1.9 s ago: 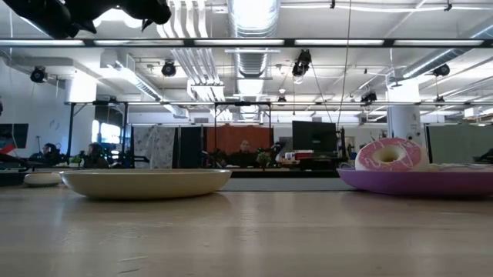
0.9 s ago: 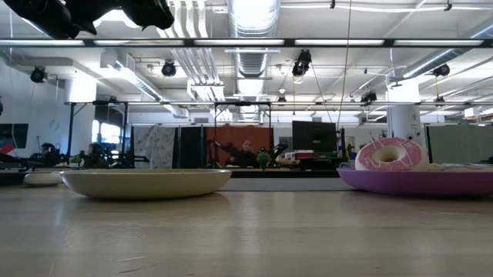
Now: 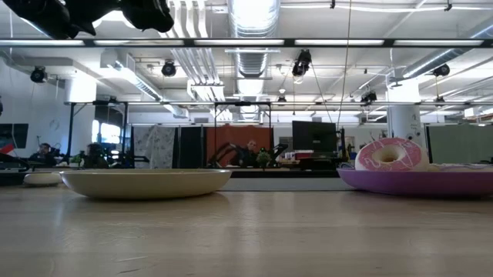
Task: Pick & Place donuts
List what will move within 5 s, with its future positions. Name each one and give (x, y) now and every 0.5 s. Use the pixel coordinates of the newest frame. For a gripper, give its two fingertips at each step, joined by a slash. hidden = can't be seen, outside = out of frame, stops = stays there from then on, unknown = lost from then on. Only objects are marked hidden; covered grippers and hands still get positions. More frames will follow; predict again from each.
small pink frosted donut: hidden hidden (166, 110) (162, 136) (172, 162) (175, 172) (169, 176) stops
robot's left gripper: outside outside (180, 92)/(180, 92) (154, 141)/(154, 141) (166, 168)/(167, 168) (151, 169)/(163, 163) (102, 137)/(115, 135) (70, 157)/(82, 159) (70, 173)/(77, 173) (95, 169)/(96, 169) (142, 137)/(142, 137)
robot's right gripper: outside outside outside (257, 10)/(270, 6) (257, 16)/(270, 11) (260, 19)/(272, 13) (265, 24)/(276, 17) (262, 36)/(272, 31) stops

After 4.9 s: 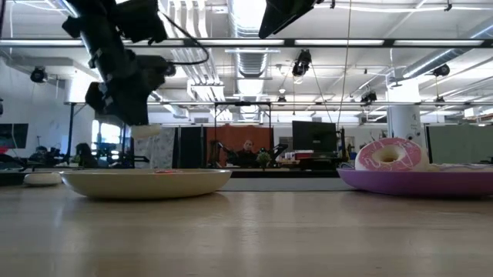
white drizzled donut: (144, 132) (143, 149) (138, 152) (133, 139) (132, 134) (132, 129) (126, 164) hidden hidden hidden hidden
robot's left gripper: (144, 131)/(144, 131) (131, 172)/(134, 172) (128, 155)/(135, 152) (122, 147)/(129, 142) (118, 150)/(129, 140) (122, 141)/(131, 130) (107, 146)/(115, 136) (119, 142)/(127, 131) (130, 171)/(138, 163) (139, 181)/(148, 176) (149, 154)/(149, 154)
robot's right gripper: (261, 38)/(272, 33) (260, 40)/(270, 36) (261, 41)/(270, 38) (212, 49)/(222, 68) (176, 81)/(190, 103) (130, 90)/(148, 111) (146, 135)/(166, 148) (175, 116)/(192, 125) (239, 106)/(252, 112) (259, 105)/(273, 113) (248, 87)/(260, 98)

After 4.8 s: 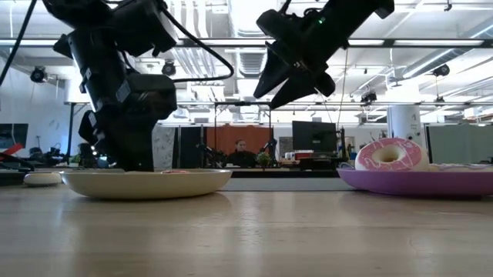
white drizzled donut: hidden (153, 109) (210, 48) (224, 41) (224, 44) (224, 54) (221, 72) (150, 114) (139, 159) (143, 170) (145, 177)
robot's left gripper: (142, 175)/(146, 172) (154, 112)/(154, 112) (206, 58)/(206, 58) (220, 52)/(220, 52) (220, 54)/(220, 54) (219, 74)/(224, 59) (165, 68)/(171, 57) (130, 47)/(134, 35) (125, 44)/(130, 32) (120, 35)/(125, 22) (104, 54)/(110, 43)
robot's right gripper: (256, 98)/(269, 107) (235, 50)/(236, 55) (226, 29)/(223, 24) (229, 38)/(225, 30) (230, 41)/(228, 38) (229, 41)/(229, 41) (224, 63)/(225, 65) (156, 103)/(157, 105) (142, 148)/(144, 150) (146, 167)/(151, 171) (143, 137)/(159, 145)

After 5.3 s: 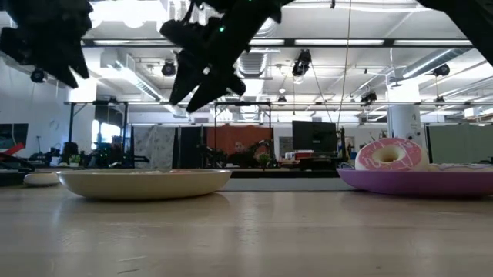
blue frosted donut: (42, 179) (42, 179) (46, 179) (49, 179) (76, 165) (115, 85) (138, 39) (153, 41) (169, 40) (172, 40) (176, 40)
robot's left gripper: (79, 87)/(88, 83) (39, 142)/(44, 147) (41, 165)/(47, 171) (42, 174)/(45, 178) (69, 166)/(69, 166) (121, 60)/(121, 60) (124, 32)/(124, 32) (147, 30)/(147, 30) (161, 36)/(161, 36) (165, 38)/(165, 38) (172, 65)/(171, 51)
robot's right gripper: (172, 105)/(186, 111) (181, 94)/(194, 101) (181, 94)/(194, 101) (182, 95)/(195, 102) (182, 90)/(193, 96) (186, 52)/(192, 60) (168, 19)/(170, 33) (169, 20)/(170, 34) (174, 27)/(175, 39) (177, 32)/(178, 35) (185, 41)/(185, 41)

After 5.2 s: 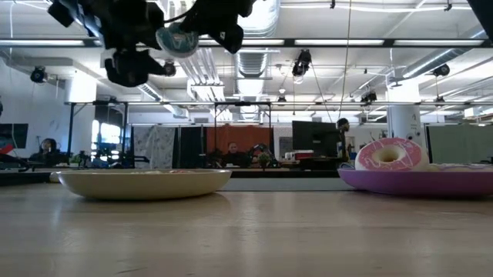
blue frosted donut: (177, 40) (157, 121) (137, 165) hidden hidden hidden hidden hidden hidden hidden hidden
yellow frosted donut: (64, 177) (64, 177) (64, 177) (64, 177) (64, 177) (64, 177) (63, 177) hidden hidden (144, 42) (145, 25)
robot's left gripper: (160, 69)/(160, 50) (119, 58)/(117, 40) (98, 58)/(95, 40) (91, 71)/(91, 57) (74, 116)/(83, 117) (69, 152)/(76, 156) (62, 168)/(68, 174) (73, 171)/(74, 171) (151, 121)/(151, 121) (132, 22)/(132, 22) outside
robot's right gripper: (185, 33)/(185, 33) (163, 108)/(167, 114) (142, 155)/(150, 162) (155, 143)/(174, 157) (185, 79)/(199, 90) (190, 80)/(204, 91) (192, 82)/(204, 92) (188, 79)/(201, 89) (189, 63)/(196, 74) (175, 19)/(179, 35) (164, 7)/(166, 26)

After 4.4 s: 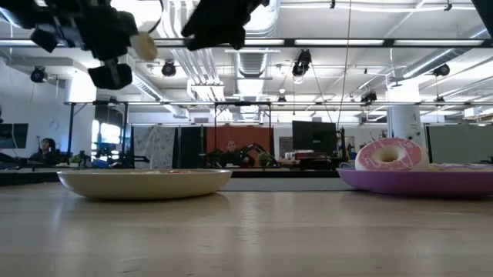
yellow frosted donut: (143, 45) (145, 28) (146, 11) (155, 27) (169, 49) (180, 67) (182, 71) (181, 73) (180, 74) (179, 75) (176, 82)
robot's left gripper: (137, 39)/(137, 39) outside (138, 2)/(138, 2) (145, 21)/(145, 21) (158, 39)/(158, 39) (165, 59)/(165, 47) (163, 75)/(164, 63) (167, 69)/(167, 56) (170, 75)/(171, 63) (172, 83)/(173, 74) (169, 84)/(169, 84)
robot's right gripper: (185, 36)/(189, 47) (167, 9)/(169, 28) (162, 1)/(161, 21) (161, 10)/(160, 25) (170, 27)/(170, 28) (185, 57)/(185, 58) (185, 61)/(185, 61) (185, 66)/(185, 66) (184, 66)/(184, 67) (182, 64)/(182, 64) (177, 50)/(186, 69)

